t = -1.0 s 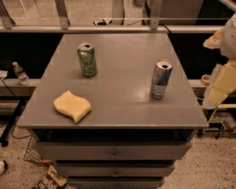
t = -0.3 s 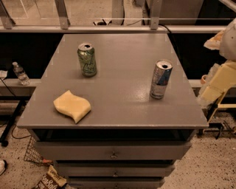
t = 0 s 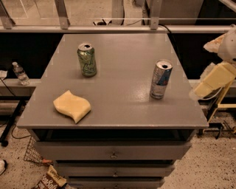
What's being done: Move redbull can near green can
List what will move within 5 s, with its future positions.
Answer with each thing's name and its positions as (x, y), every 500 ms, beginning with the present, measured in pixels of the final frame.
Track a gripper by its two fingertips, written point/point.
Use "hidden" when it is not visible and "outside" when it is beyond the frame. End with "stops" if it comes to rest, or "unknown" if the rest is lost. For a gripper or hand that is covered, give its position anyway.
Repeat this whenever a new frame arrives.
silver and blue Red Bull can: (161, 79) (161, 79) (161, 79) (161, 78) (160, 75) (159, 71) (155, 68) (148, 66) (134, 62) (123, 59) (113, 60)
robot gripper with yellow fingers: (192, 96)/(204, 47) (177, 92)/(193, 53) (167, 90)/(183, 56) (160, 87)/(175, 56) (158, 78)/(170, 55) (156, 70)/(165, 53) (150, 65)/(159, 51) (143, 63)/(152, 49) (129, 58)/(137, 45) (117, 55)/(125, 42) (107, 56)/(115, 43)

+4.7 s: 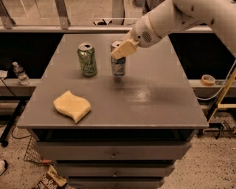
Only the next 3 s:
silver and blue Red Bull can: (118, 59) (110, 60) (106, 61) (104, 61) (101, 61) stops
robot gripper with yellow fingers: (112, 55)/(121, 42) (104, 56)/(112, 44) (99, 57)/(108, 44) (97, 57)/(105, 45) (94, 57)/(103, 45) (92, 59)/(103, 44) (87, 65)/(103, 41)

